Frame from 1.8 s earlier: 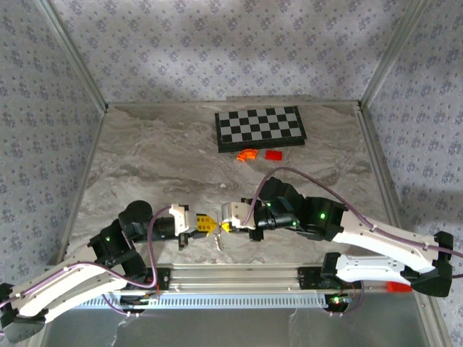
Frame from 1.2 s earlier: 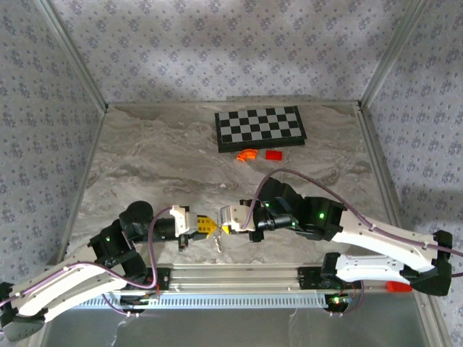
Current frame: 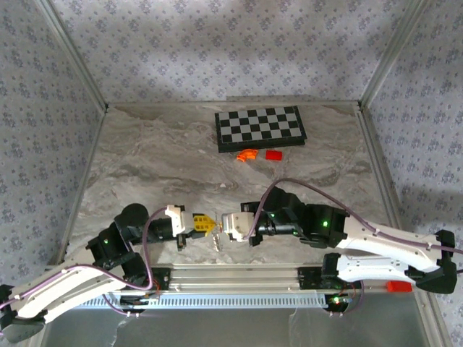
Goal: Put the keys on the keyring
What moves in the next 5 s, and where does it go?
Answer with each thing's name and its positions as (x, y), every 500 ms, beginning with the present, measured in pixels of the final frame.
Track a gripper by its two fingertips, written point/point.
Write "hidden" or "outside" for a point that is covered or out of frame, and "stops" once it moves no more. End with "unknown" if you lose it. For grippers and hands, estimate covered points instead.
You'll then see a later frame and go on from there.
silver metal keyring: (216, 232) (216, 231) (218, 228) (218, 229) (218, 230) (218, 229) (218, 229) (220, 228) (221, 227) stops
key with yellow tag: (208, 233) (207, 231) (208, 229) (207, 229) (208, 230) (209, 231) (209, 231) (211, 228) (213, 225) stops
robot's left gripper: (216, 223)/(216, 223) (215, 221)/(215, 221) (216, 219)/(216, 219) (217, 218)/(217, 218) (218, 220)/(218, 220) (218, 220)/(218, 220) (219, 220)/(219, 220) (220, 212)/(221, 216) (219, 214)/(219, 214) (223, 215)/(223, 215) (220, 209)/(221, 212)
robot's right gripper: (222, 225)/(222, 224) (222, 222)/(222, 222) (224, 223)/(224, 221) (231, 220)/(232, 206) (227, 222)/(227, 211) (223, 225)/(223, 216) (221, 223)/(221, 220) (223, 218)/(223, 218) (223, 217)/(223, 217) (225, 218)/(225, 218) (222, 214)/(222, 214)

